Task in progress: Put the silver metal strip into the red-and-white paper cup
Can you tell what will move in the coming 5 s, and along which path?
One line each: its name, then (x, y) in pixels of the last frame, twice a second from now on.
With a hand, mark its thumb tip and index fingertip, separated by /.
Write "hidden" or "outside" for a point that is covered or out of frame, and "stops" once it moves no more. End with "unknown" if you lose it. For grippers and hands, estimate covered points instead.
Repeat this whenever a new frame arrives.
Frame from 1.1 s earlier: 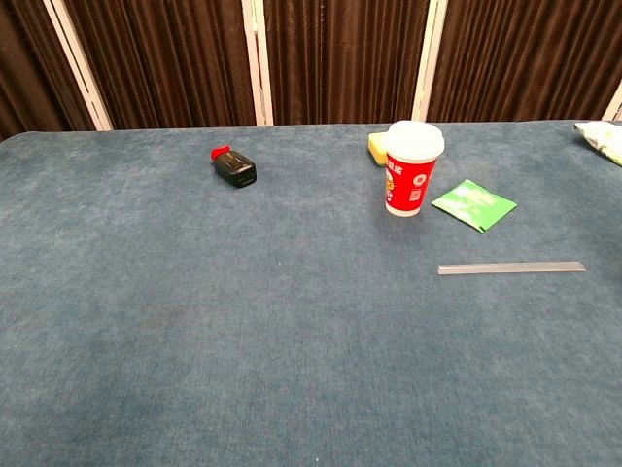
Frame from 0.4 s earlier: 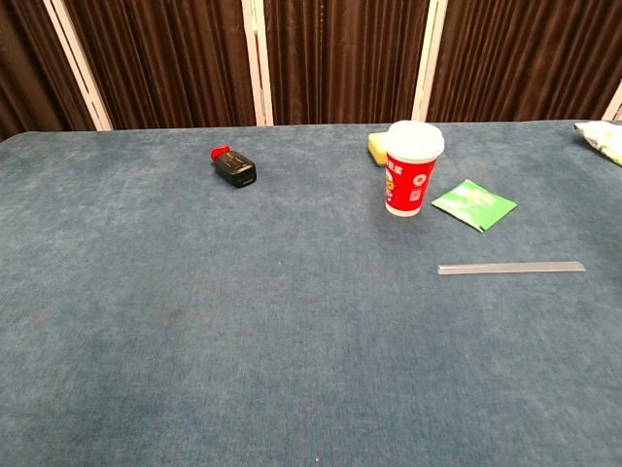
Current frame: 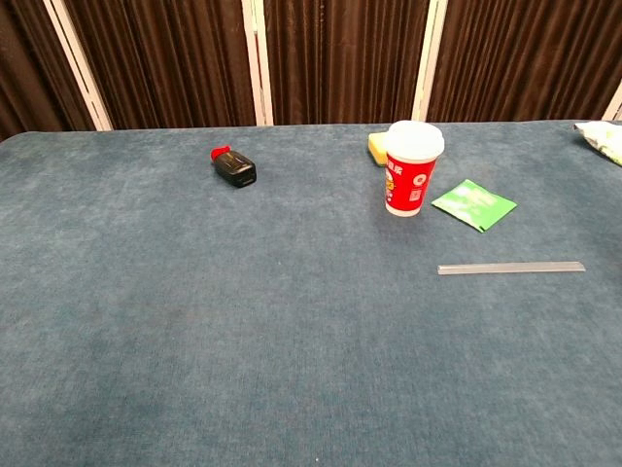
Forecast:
translucent silver straw-like strip: (511, 268) (511, 268) (511, 268) (511, 268) (511, 268) (511, 268) (511, 268) (511, 269) (511, 273) (505, 250) (492, 140)
five-fingered robot hand: outside outside (523, 202)/(509, 161) (481, 237)/(470, 208) (472, 250)/(464, 226) (468, 259)/(466, 243) (475, 273)/(473, 257) (478, 277)/(477, 261) (479, 277)/(483, 264) (469, 250)/(474, 237) (458, 122)/(464, 112)

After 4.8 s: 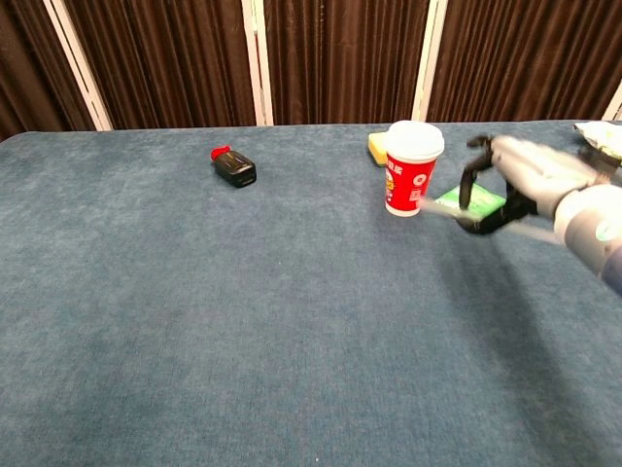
translucent silver straw-like strip: (498, 223) (485, 46) (430, 17) (397, 0) (417, 34) (422, 53) (417, 71) (416, 91) (400, 128) (401, 144) (401, 144)
five-fingered robot hand: (458, 220)/(464, 207) (459, 10)/(465, 2) outside outside (436, 0)/(443, 0) (429, 7)/(436, 2) (423, 19)/(431, 15) (424, 38)/(432, 34) (414, 48)/(426, 41) (428, 32)/(439, 22) (499, 31)/(507, 24)

